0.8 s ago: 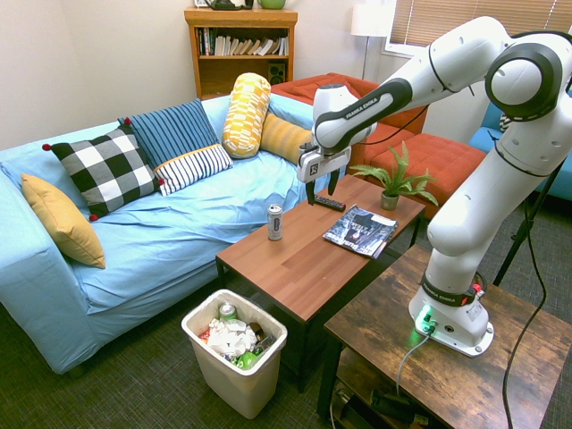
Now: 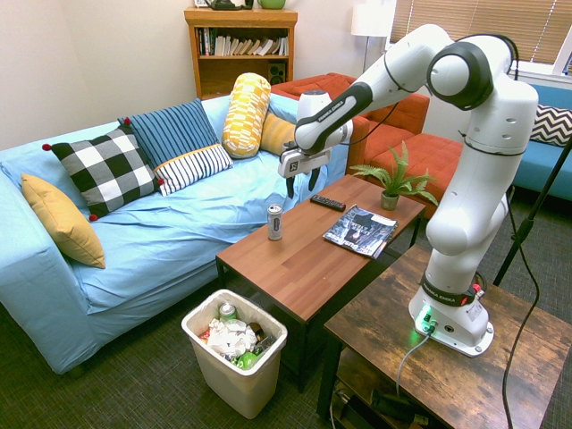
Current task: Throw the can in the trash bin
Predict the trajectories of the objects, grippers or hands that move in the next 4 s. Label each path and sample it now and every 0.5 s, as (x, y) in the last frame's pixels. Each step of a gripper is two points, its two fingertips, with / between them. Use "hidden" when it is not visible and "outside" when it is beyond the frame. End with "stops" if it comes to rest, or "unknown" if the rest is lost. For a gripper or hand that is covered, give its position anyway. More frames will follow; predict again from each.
silver drink can: (274, 223) (274, 223) (274, 223) (274, 223) (274, 223) (262, 221) (250, 219) (226, 235) (228, 271)
robot gripper: (290, 198)/(310, 189) (271, 207)/(292, 199) (266, 214)/(286, 206) (265, 217)/(284, 210) (266, 217)/(286, 211) (256, 217)/(273, 211) (245, 217)/(259, 211) (221, 234)/(237, 225) (223, 272)/(238, 261)

